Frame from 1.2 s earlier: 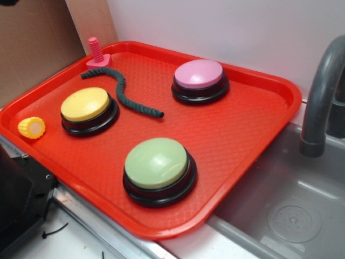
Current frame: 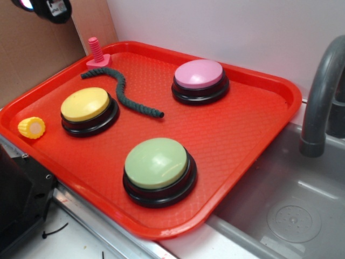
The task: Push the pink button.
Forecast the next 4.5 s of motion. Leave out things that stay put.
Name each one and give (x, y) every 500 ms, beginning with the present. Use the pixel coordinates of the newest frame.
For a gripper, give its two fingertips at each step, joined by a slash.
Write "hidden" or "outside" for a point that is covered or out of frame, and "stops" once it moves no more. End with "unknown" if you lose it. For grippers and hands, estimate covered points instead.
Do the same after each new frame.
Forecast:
robot's right gripper: (44, 10)/(67, 19) (95, 31)/(119, 43) (148, 46)/(171, 61) (171, 60)/(192, 75) (183, 66)/(206, 81) (185, 72)/(208, 89) (178, 64)/(200, 83) (163, 58)/(186, 75) (144, 47)/(169, 65) (128, 39)/(154, 57)

